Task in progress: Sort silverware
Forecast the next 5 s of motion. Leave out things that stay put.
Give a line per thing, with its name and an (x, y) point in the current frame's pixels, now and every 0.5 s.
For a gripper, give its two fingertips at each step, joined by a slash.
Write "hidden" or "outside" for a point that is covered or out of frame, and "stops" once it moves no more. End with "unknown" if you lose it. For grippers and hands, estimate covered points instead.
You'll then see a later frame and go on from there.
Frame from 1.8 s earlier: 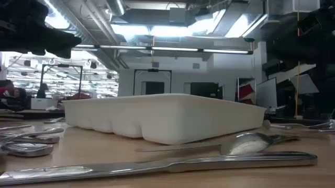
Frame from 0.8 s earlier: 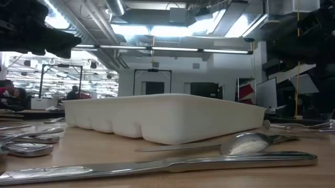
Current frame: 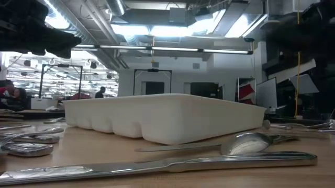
white cutlery tray: (164, 118) (164, 118) (164, 118) (164, 118) (164, 118) (164, 118) (164, 118) (157, 118) (142, 117) (135, 117) (135, 117)
silver spoon: (255, 124) (255, 124) (255, 124) (255, 124) (255, 124) (255, 124) (255, 124) (249, 115) (226, 89) (186, 66) (161, 73)
robot's left gripper: (79, 41)/(73, 38) (79, 15)/(73, 9) (87, 22)/(84, 15) (89, 29)/(88, 23) (89, 29)/(88, 23) (89, 31)/(88, 24) (90, 36)/(89, 30) (90, 36)/(89, 30) (90, 36)/(89, 30) (90, 39)/(89, 33) (90, 47)/(90, 41)
robot's right gripper: (270, 34)/(264, 40) (266, 18)/(266, 25) (260, 24)/(263, 29) (258, 56)/(264, 60) (252, 99)/(259, 100) (246, 114)/(254, 115) (248, 123)/(252, 123) (243, 118)/(243, 118) (217, 86)/(217, 86) (181, 62)/(181, 62) (150, 74)/(150, 74)

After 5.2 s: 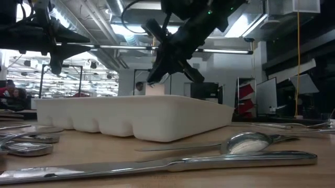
silver spoon: (157, 82) (149, 72) hidden hidden hidden hidden hidden hidden hidden hidden hidden
robot's left gripper: (90, 47)/(90, 41) (90, 48)/(90, 41) (90, 48)/(90, 42) (90, 48)/(90, 42) (90, 47)/(90, 41) (90, 47)/(90, 41) (80, 38)/(80, 32) (71, 51)/(74, 46) (66, 77)/(72, 76) (62, 96)/(69, 96) (61, 110)/(68, 110)
robot's right gripper: (150, 81)/(150, 81) (159, 77)/(159, 78) (165, 98)/(166, 98) (162, 107)/(167, 109) (162, 110)/(171, 115) (173, 90)/(182, 93) (163, 45)/(171, 49) (178, 6)/(184, 10) outside outside outside

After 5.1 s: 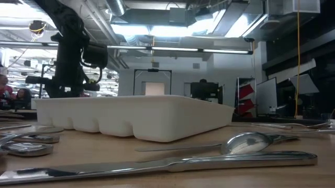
silver fork: hidden hidden hidden hidden hidden (102, 75) (114, 78) (135, 82) (148, 94) hidden hidden
robot's left gripper: (60, 111)/(67, 112) (66, 113)/(72, 114) (60, 119)/(67, 120) (62, 119)/(62, 120) (70, 113)/(71, 113) (94, 89)/(95, 88) (135, 56)/(136, 55) (154, 73)/(155, 72) (160, 98)/(161, 97) (159, 100)/(163, 91) (107, 23)/(110, 12)
robot's right gripper: outside (267, 10)/(269, 11) (268, 34)/(271, 35) (262, 35)/(265, 37) stops

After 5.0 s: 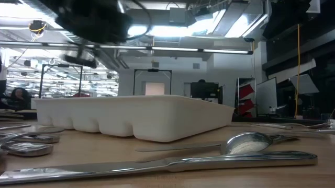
silver fork: (7, 116) (7, 116) (7, 116) (7, 116) (7, 116) (6, 114) (18, 77) (60, 55) (114, 56) (146, 56) (147, 56)
robot's left gripper: (107, 23)/(110, 12) outside outside outside outside outside outside (92, 40)/(92, 40) (152, 51)/(152, 51) (156, 53)/(156, 52) (156, 53)/(156, 53)
robot's right gripper: (264, 36)/(267, 38) (265, 37)/(267, 38) (267, 37)/(269, 39) (267, 37)/(269, 39) (267, 37)/(269, 39) (277, 71)/(281, 71) (299, 99)/(306, 100) (300, 99)/(306, 100) (289, 97)/(294, 97) (290, 111)/(294, 109) (293, 122)/(296, 120)

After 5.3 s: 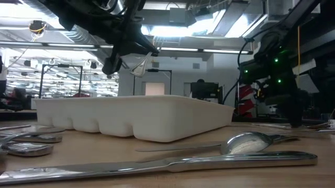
silver fork: (148, 56) (152, 75) hidden hidden hidden hidden hidden hidden hidden hidden hidden
silver spoon: (301, 125) (301, 125) (301, 125) (302, 123) (303, 121) (296, 106) (244, 68) (191, 39) (164, 40) hidden hidden
robot's left gripper: (156, 53)/(156, 53) (156, 76)/(156, 76) (161, 94)/(162, 92) (163, 83)/(167, 76) (157, 46)/(159, 40) (142, 44)/(143, 39) (140, 43)/(141, 38) (118, 25)/(119, 19) (116, 21)/(116, 15) (112, 30)/(113, 24) (99, 50)/(100, 45)
robot's right gripper: (299, 130)/(302, 128) (302, 131)/(302, 131) (302, 131)/(302, 131) (294, 126)/(294, 126) (302, 123)/(303, 123) (298, 109)/(298, 109) (238, 71)/(238, 71) (187, 43)/(187, 43) (159, 57)/(159, 56) (148, 88)/(148, 88) (152, 103)/(151, 102)

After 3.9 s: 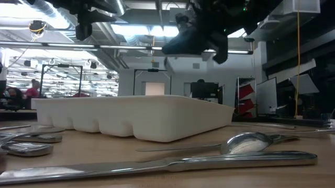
robot's left gripper: (115, 19)/(116, 14) (115, 26)/(115, 20) (100, 48)/(101, 44) (99, 53)/(101, 49) (100, 57)/(103, 55) (105, 65)/(107, 64) (85, 92)/(87, 91) (85, 111)/(87, 110) (87, 114)/(88, 114) (83, 119)/(83, 119) (79, 121)/(79, 121)
robot's right gripper: (164, 52)/(164, 52) (148, 82)/(147, 81) (151, 102)/(151, 101) (155, 106)/(151, 100) (155, 89)/(154, 84) (168, 51)/(171, 52) (192, 56)/(194, 58) (196, 45)/(197, 49) (202, 40)/(203, 44) stops

